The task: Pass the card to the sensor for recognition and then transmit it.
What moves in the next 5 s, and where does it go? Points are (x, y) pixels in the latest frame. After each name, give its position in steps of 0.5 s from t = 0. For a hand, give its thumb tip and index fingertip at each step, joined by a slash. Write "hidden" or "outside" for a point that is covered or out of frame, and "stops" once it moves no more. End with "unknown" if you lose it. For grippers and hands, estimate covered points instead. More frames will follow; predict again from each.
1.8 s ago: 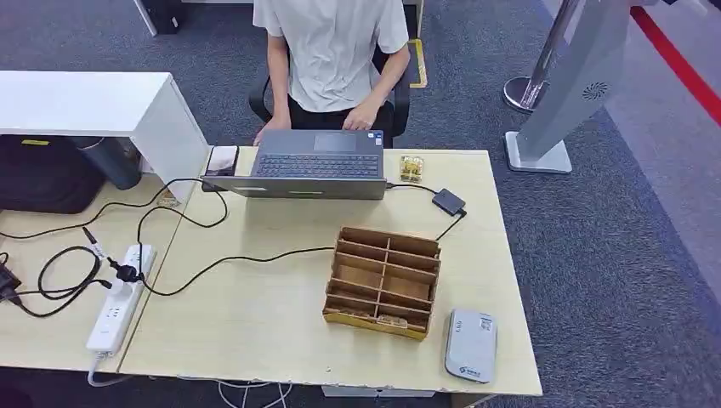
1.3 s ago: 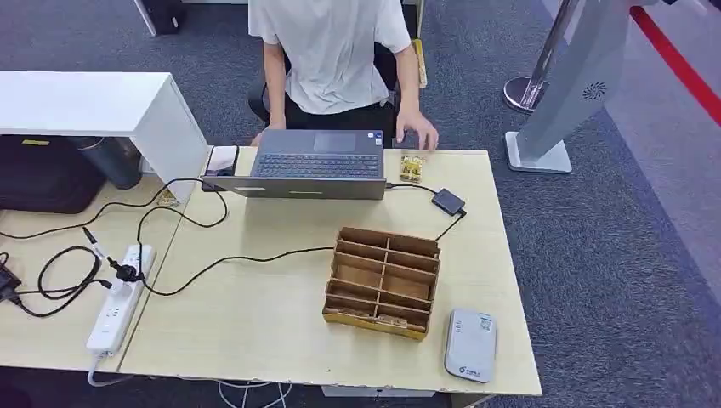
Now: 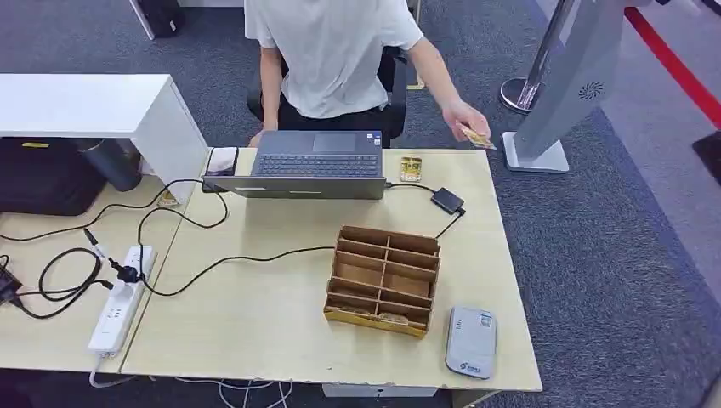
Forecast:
yellow printed card: (477, 136) (480, 125) (483, 113) (487, 115) (492, 138) (497, 160) (509, 201) (508, 244) (500, 263) hidden hidden
human hand on the right: (462, 139)/(481, 136) (475, 124)/(483, 127) (488, 110)/(484, 118) (477, 103)/(469, 113) (430, 105)/(428, 114) (384, 108)/(386, 115) (368, 130)/(379, 138) (372, 136)/(385, 148) stops
right robot hand: outside outside outside (489, 125)/(503, 50) (494, 145)/(505, 95) (499, 165)/(507, 140) (510, 208)/(514, 195) (508, 250)/(507, 240) (501, 280)/(501, 269) (502, 308)/(502, 295) (502, 335)/(503, 321)

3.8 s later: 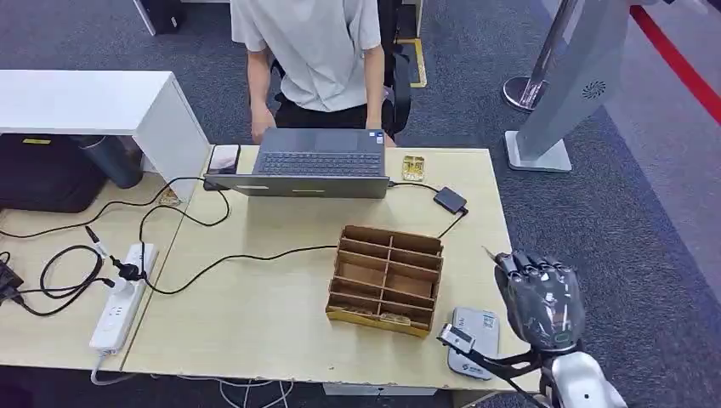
yellow printed card: (500, 263) hidden hidden hidden (481, 125) (464, 134) (437, 149) (413, 163) stops
human hand on the right: (371, 136)/(384, 148) (371, 136)/(385, 148) (371, 136)/(385, 148) (380, 131)/(391, 143) (423, 106)/(417, 119) (434, 114)/(428, 125) (424, 143)/(428, 151) (415, 170)/(428, 175) (403, 167)/(414, 176) (398, 167)/(410, 179) (418, 162)/(431, 173)
right robot hand: (501, 269)/(500, 258) (502, 297)/(501, 284) (502, 324)/(503, 310) (501, 320)/(501, 305) (492, 189)/(491, 171) (475, 148)/(471, 117) (451, 168)/(445, 117) (430, 212)/(425, 152) (417, 320)/(416, 268) (389, 369)/(379, 308) (384, 375)/(371, 311)

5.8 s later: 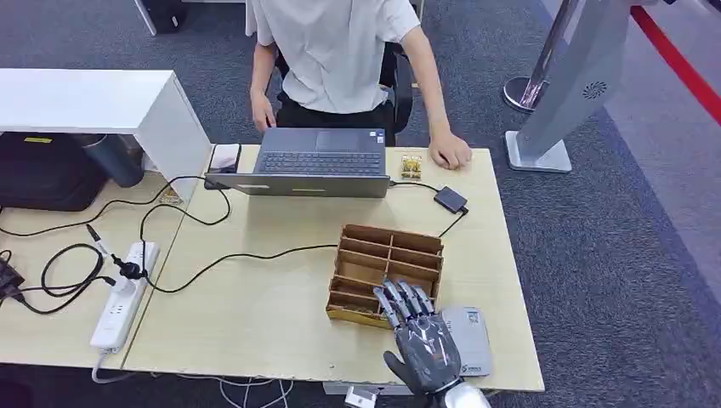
beige printed card: (393, 322) (393, 322) (393, 322) (393, 322) (393, 322) (393, 322) (395, 322) (406, 323) (415, 328) (418, 312) (461, 224)
wooden compartment organizer: (384, 281) (384, 281) (384, 281) (384, 281) (384, 281) (384, 281) (385, 281) (388, 285) (391, 296) (389, 300) (388, 301)
human hand on the right: (436, 161)/(449, 168) (438, 165)/(452, 171) (439, 167)/(453, 174) (439, 167)/(453, 174) (439, 167)/(453, 174) (440, 167)/(453, 174) (440, 167)/(454, 174) (440, 167)/(454, 174) (440, 167)/(454, 174) (434, 164)/(442, 174) (451, 148)/(453, 168)
right robot hand: (386, 355)/(376, 290) (384, 349)/(377, 283) (386, 345)/(381, 278) (394, 344)/(391, 277) (401, 341)/(401, 275) (397, 341)/(397, 275) (393, 338)/(392, 283) (404, 327)/(402, 313) (417, 329)/(415, 313) (429, 306)/(431, 290) (472, 219)/(474, 203)

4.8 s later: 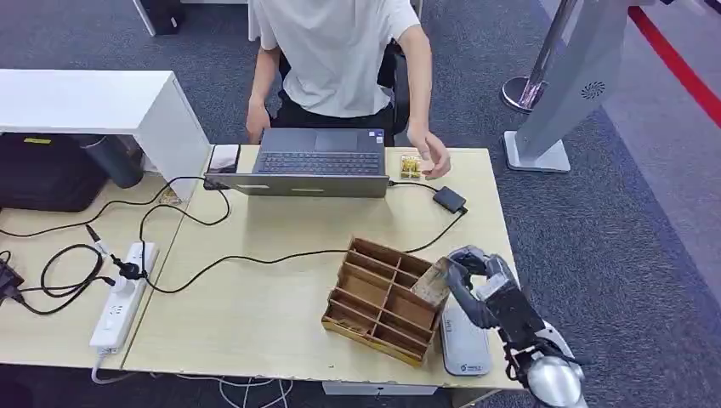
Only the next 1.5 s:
beige printed card: (433, 283) (502, 136) (489, 118) (411, 168)
human hand on the right: (426, 159)/(426, 174) (488, 132)/(495, 160) (484, 115)/(490, 106) (401, 165)/(417, 176)
right robot hand: (452, 273)/(451, 258) (501, 137)/(508, 121) (488, 128)/(500, 99) (516, 141)/(553, 63)

